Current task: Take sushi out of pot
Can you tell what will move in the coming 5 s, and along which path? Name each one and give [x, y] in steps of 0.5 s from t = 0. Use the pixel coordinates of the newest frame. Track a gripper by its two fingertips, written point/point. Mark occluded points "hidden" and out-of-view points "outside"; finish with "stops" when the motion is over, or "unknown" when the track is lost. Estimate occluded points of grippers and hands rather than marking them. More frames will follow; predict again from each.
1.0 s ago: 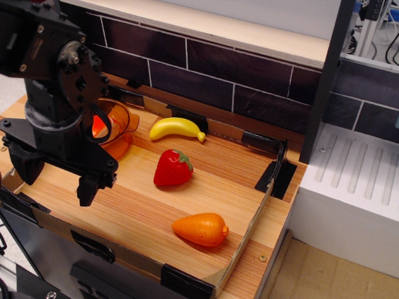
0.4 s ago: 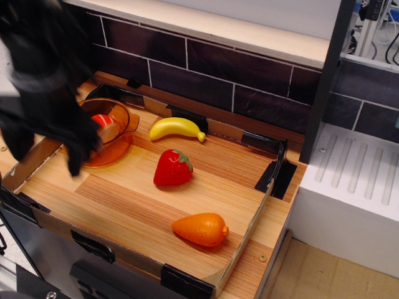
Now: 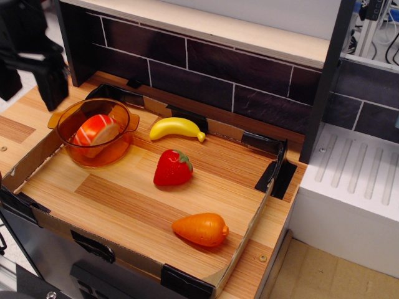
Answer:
salmon sushi toy: [98, 134] [98, 134] [98, 134] [97, 134] [94, 133] [88, 116] [70, 64] [84, 123] [98, 181] [112, 194] [121, 200]
black robot gripper: [6, 99]/[53, 110] [34, 89]/[74, 100] [64, 103]/[103, 116] [72, 124]/[109, 137] [77, 130]/[107, 141] [72, 111]/[101, 122] [49, 61]/[82, 68] [67, 117]/[94, 130] [85, 173]/[107, 193] [94, 183]/[119, 207] [94, 184]/[127, 213]

